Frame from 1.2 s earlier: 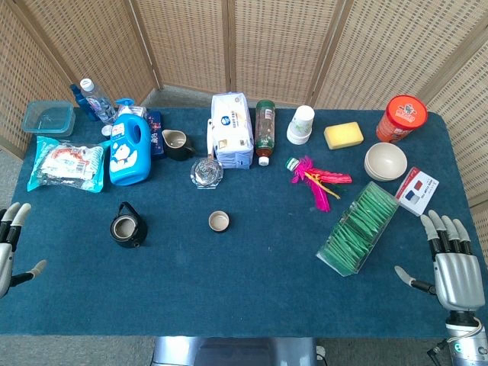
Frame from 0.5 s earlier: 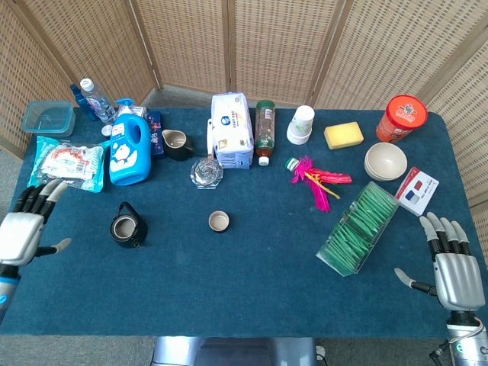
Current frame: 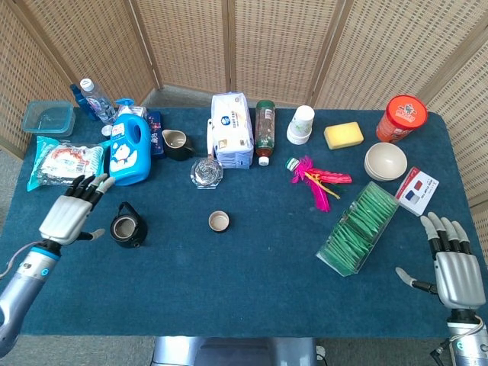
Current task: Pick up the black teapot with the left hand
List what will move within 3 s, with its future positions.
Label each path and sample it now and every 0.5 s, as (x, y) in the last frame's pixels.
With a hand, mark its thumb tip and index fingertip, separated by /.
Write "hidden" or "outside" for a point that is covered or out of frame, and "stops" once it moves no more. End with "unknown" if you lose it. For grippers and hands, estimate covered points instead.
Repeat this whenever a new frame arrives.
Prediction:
black teapot: (129, 228) (129, 228) (129, 228) (130, 230) (134, 220) (142, 212) (151, 204)
left robot hand: (103, 231)/(114, 178) (126, 224)/(143, 174) (135, 222)/(159, 177) (138, 220)/(148, 202) (140, 220)/(142, 212) (145, 212)/(146, 204) (156, 208)/(159, 196)

